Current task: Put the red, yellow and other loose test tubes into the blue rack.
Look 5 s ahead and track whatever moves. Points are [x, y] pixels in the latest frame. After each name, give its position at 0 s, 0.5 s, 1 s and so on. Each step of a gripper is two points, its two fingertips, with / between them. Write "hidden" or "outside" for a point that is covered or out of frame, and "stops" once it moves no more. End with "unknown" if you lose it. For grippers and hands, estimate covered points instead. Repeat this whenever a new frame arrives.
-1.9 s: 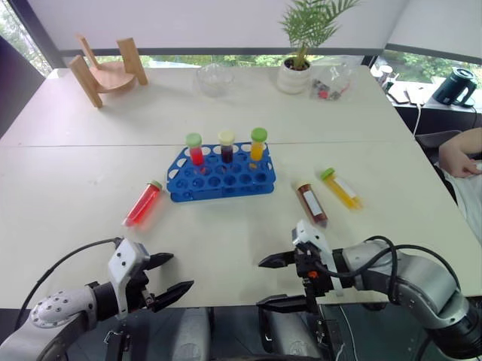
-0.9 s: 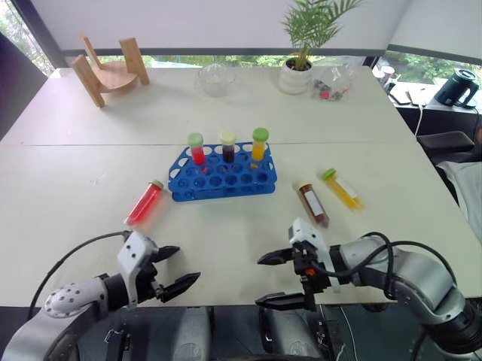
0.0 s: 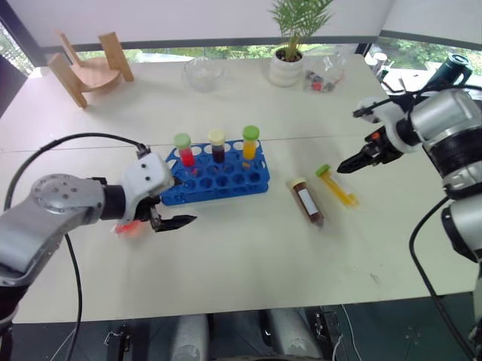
yellow test tube with green cap: [337, 186] [340, 185] [303, 144] [264, 136] [260, 148] [256, 160] [253, 167] [250, 167] [247, 167] [249, 168] hidden
brown test tube with cream cap: [307, 202] [309, 202] [299, 199] [304, 201] [305, 201] [306, 201] [306, 201] [306, 200] [294, 189] [222, 163] [213, 156]
left gripper: [184, 182]/[197, 217] [186, 190]/[200, 224] [165, 184]/[180, 217] [172, 173]/[185, 205] [173, 174]/[186, 206] [173, 176]/[187, 208] [181, 174]/[193, 209] [197, 175]/[209, 214] [189, 177]/[203, 214] [150, 172]/[166, 203] [136, 169]/[154, 197]
right gripper: [352, 154]/[337, 171] [337, 168]/[325, 183] [297, 134]/[290, 141] [271, 119]/[254, 124] [278, 110]/[257, 127] [285, 102]/[260, 130] [305, 131]/[285, 160] [308, 184]/[296, 197] [286, 175]/[276, 186] [219, 142]/[204, 161] [216, 137]/[198, 147]

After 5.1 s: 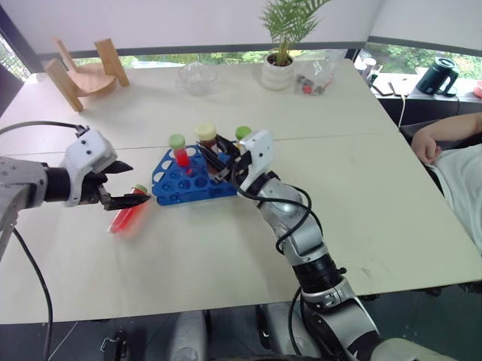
brown test tube with cream cap: [211, 154] [210, 158] [209, 160] [212, 165] [215, 161] [211, 165] [214, 172] [219, 174] [217, 174] [219, 174] [224, 173]
red test tube with green cap: [127, 209] [128, 209] [128, 209] [130, 208] [129, 208] [128, 208] [129, 208] [131, 207] [129, 208] [132, 207] [138, 193]
left gripper: [133, 168]/[151, 196] [137, 172]/[154, 200] [144, 177]/[161, 203] [147, 176]/[163, 203] [148, 174]/[164, 201] [147, 177]/[163, 202] [138, 171]/[156, 197] [110, 153]/[130, 177] [135, 182]/[143, 191] [135, 195]/[146, 206] [142, 185]/[151, 191]
right gripper: [215, 135]/[197, 144] [212, 139]/[194, 147] [212, 141]/[193, 150] [215, 147]/[198, 156] [218, 143]/[200, 151] [213, 149]/[197, 159] [215, 144]/[192, 162] [215, 126]/[193, 166] [219, 190]/[223, 236] [218, 177]/[214, 221] [233, 183]/[229, 225]

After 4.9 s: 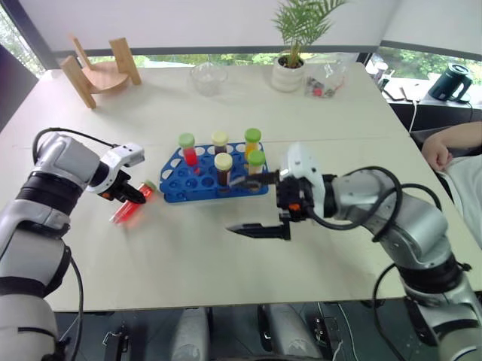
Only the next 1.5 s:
red test tube with green cap: [133, 203] [158, 153] [180, 146] [193, 160]
left gripper: [138, 195]/[146, 202] [158, 144]/[168, 148] [178, 136]/[190, 142] [188, 153]/[202, 160]
right gripper: [229, 184]/[225, 228] [248, 177]/[246, 216] [256, 174]/[254, 209] [252, 169]/[249, 205]

